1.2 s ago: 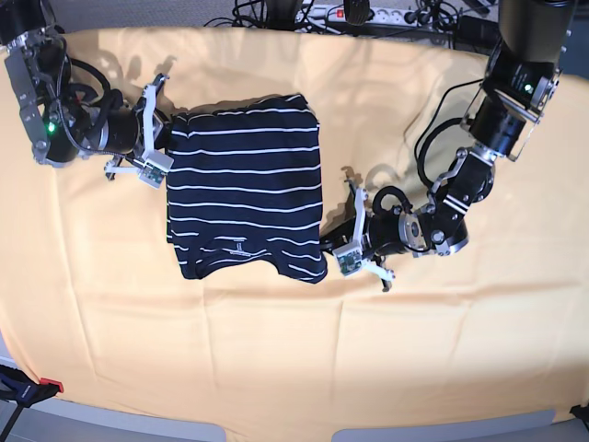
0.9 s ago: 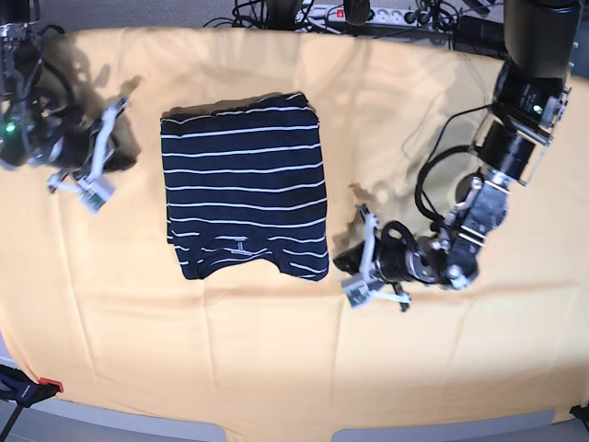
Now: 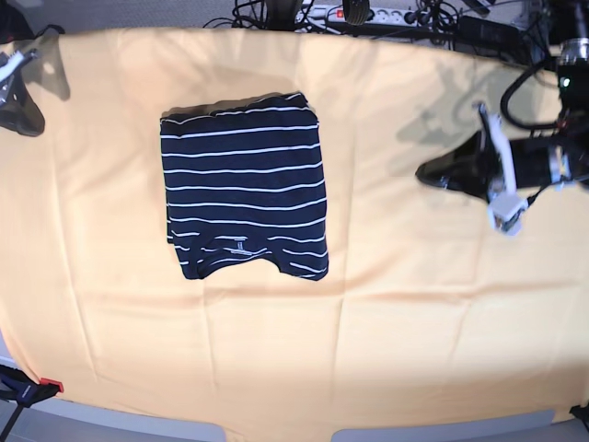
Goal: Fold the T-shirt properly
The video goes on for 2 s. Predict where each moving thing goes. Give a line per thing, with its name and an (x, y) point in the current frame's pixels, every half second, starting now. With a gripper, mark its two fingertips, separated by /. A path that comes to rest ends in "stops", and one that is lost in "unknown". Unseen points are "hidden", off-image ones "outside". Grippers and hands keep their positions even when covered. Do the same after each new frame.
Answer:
robot's left gripper: (420, 188)/(419, 187) (462, 62)/(461, 62) outside outside outside
robot's right gripper: (45, 140)/(44, 140) (30, 39)/(29, 40) outside outside outside

